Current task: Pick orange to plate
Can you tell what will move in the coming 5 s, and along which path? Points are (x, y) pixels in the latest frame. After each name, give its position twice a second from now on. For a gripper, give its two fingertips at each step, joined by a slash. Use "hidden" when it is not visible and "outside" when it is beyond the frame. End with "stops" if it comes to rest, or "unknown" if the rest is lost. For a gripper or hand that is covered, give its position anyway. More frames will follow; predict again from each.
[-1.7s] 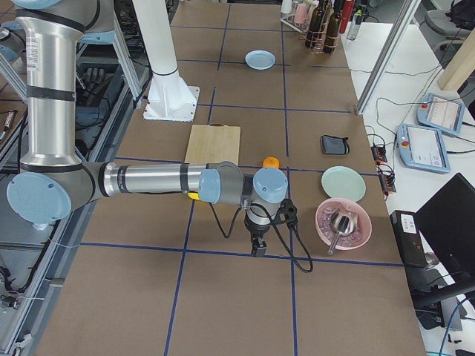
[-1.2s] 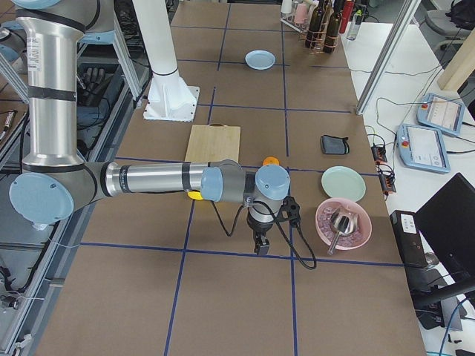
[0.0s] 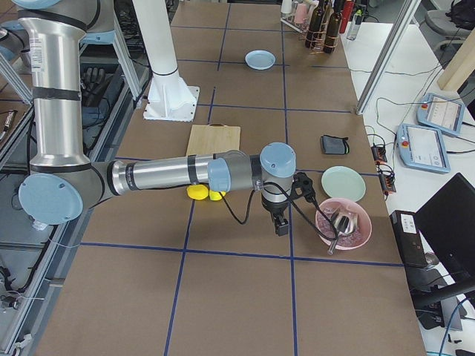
light blue plate: (260, 60) (260, 60) (260, 60) (260, 60) (260, 60) (262, 61) (267, 66) (276, 76) (270, 101) (269, 104) (268, 106)
robot's left gripper: outside (282, 10)/(275, 15) (275, 32)/(272, 38) (270, 44)/(267, 50) (266, 50)/(264, 54) (265, 53)/(265, 54) (268, 53)/(268, 53) (278, 66)/(278, 66) (270, 92)/(270, 92) (267, 96)/(267, 96) (267, 94)/(267, 96)

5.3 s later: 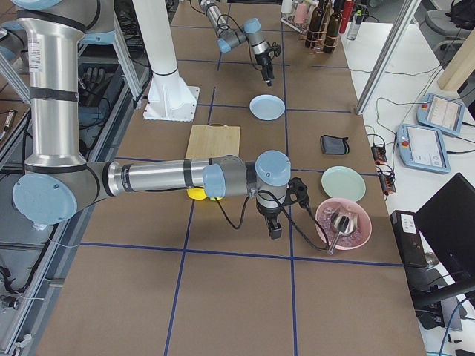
orange: hidden hidden hidden hidden (271, 165) (271, 165) (271, 165) (271, 165) (270, 165) (271, 140) (271, 109)
robot's left gripper: (272, 78)/(269, 85) (288, 38)/(281, 47) (283, 13)/(277, 19) outside/(268, 4) outside/(259, 4) stops
robot's right gripper: (264, 209)/(272, 233) (264, 209)/(272, 233) (263, 209)/(271, 234) (264, 204)/(272, 229) (275, 179)/(284, 201) (277, 158)/(283, 176) (276, 154)/(281, 169) (272, 157)/(277, 172) (270, 159)/(274, 171) (274, 135)/(277, 147) (270, 102)/(271, 112)

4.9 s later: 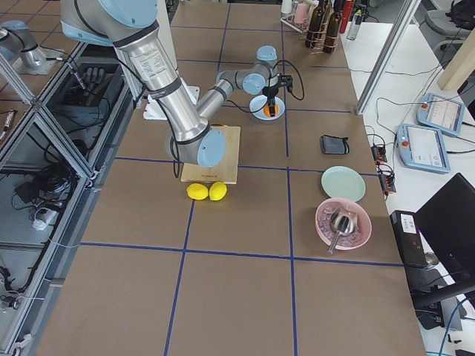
robot's right gripper: (272, 107)/(273, 117) (263, 98)/(263, 107) (267, 99)/(267, 108) (270, 100)/(270, 110) (275, 91)/(273, 102) (287, 90)/(288, 103) (292, 138)/(301, 155) (271, 198)/(280, 220) (236, 233)/(238, 259) (231, 236)/(231, 263) (230, 237)/(230, 264)

